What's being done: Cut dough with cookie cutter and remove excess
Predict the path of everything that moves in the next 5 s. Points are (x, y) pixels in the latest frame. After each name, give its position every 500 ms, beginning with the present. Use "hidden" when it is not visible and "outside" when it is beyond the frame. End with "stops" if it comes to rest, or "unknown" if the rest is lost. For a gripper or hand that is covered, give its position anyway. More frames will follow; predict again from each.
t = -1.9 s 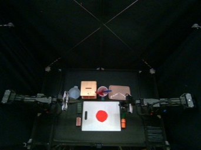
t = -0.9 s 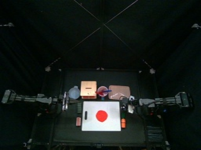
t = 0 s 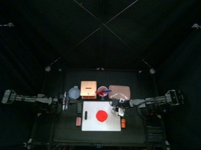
round metal cookie cutter: (115, 111) (105, 113) (102, 114) stops
robot's left gripper: (76, 102) (76, 102) (76, 102) (76, 103) (76, 103) (81, 105) (92, 111) (97, 115) (98, 115) (98, 115) (98, 117)
robot's right gripper: (115, 110) (104, 114) (102, 115) (102, 115) (102, 115) (107, 113) (108, 115) (106, 115) stops

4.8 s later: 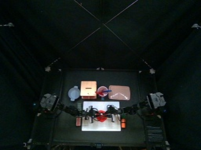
round metal cookie cutter: (102, 115) (101, 116) (101, 116) (101, 117) (101, 117) (102, 117) (102, 117) (102, 117) (102, 117) (102, 116) (114, 107)
robot's right gripper: (105, 115) (105, 116) (105, 116) (105, 117) (105, 118) (104, 117) (103, 116) (103, 115) (103, 115) (104, 114) (114, 106)

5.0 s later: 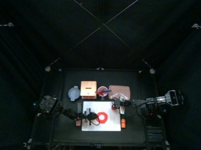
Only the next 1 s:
robot's left gripper: (96, 117) (97, 115) (96, 113)

